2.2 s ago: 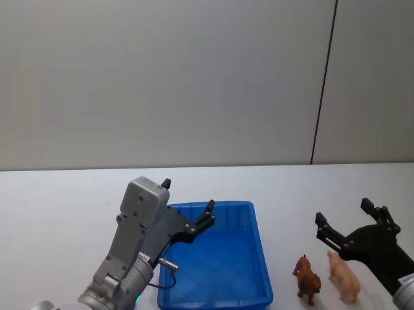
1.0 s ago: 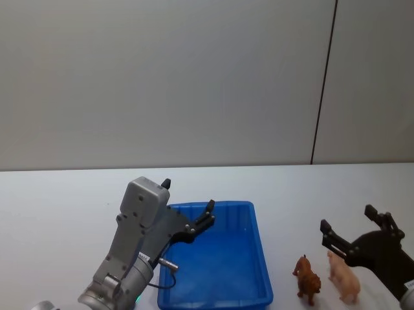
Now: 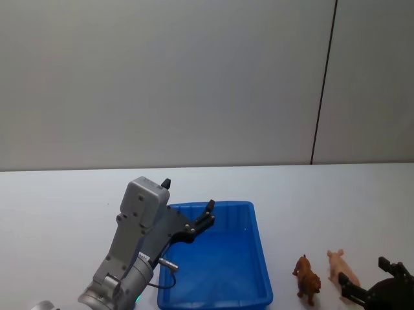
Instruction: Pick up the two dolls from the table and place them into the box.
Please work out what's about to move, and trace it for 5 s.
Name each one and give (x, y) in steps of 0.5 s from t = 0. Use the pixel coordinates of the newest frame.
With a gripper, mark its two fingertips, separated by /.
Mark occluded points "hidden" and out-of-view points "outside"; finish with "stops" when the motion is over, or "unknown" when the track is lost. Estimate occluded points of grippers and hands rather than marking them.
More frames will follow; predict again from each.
pink toy pig: (344, 276) (344, 276) (344, 276) (342, 266) (333, 235) (303, 208) (255, 230) (228, 274) (224, 283) stops
right gripper: (341, 275)/(382, 260) (334, 283)/(373, 268) (330, 284)/(360, 273) (333, 273)/(355, 265) (326, 245)/(346, 237) (297, 219)/(316, 209) (252, 222)/(271, 209) (227, 235)/(257, 213) (251, 236)/(286, 214) (280, 250)/(316, 230) (294, 271)/(330, 254)

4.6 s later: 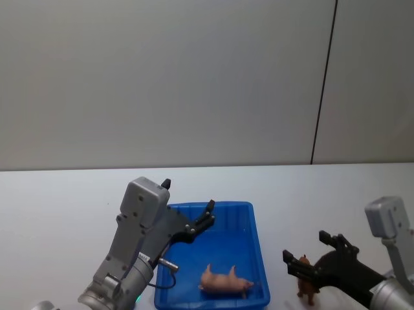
pink toy pig: (224, 283) (224, 283) (224, 283) (224, 283) (224, 283) (224, 283) (221, 274) (219, 267) stops
brown toy lion: (307, 280) (307, 280) (310, 275) (313, 266) (306, 233) (271, 231) (226, 269) (207, 288) stops
left gripper: (168, 180)/(212, 201) (168, 180)/(212, 201) (168, 180)/(212, 201) (168, 180)/(212, 201) (168, 180)/(212, 201) (168, 180)/(212, 201) (168, 180)/(212, 201) (168, 180)/(212, 201) (168, 181)/(212, 202) (146, 194)/(190, 215) (125, 226)/(169, 245)
right gripper: (285, 253)/(322, 234) (296, 276)/(332, 259) (301, 275)/(327, 262) (304, 269)/(322, 259) (298, 240)/(316, 227) (265, 219)/(285, 204) (243, 219)/(272, 200) (258, 221)/(294, 201) (285, 229)/(321, 209) (293, 231)/(329, 211) (294, 232)/(330, 212)

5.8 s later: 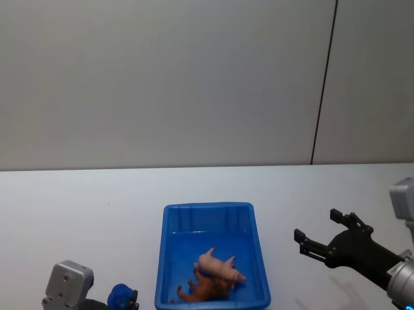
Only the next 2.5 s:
round blue toy: (122, 298) (122, 298) (122, 297) (126, 273) (154, 223) (180, 274)
left gripper: (91, 276)/(135, 292) (98, 287)/(139, 302) (110, 287)/(138, 298) (117, 264)/(140, 273) (143, 212)/(169, 227) (177, 183)/(216, 209)

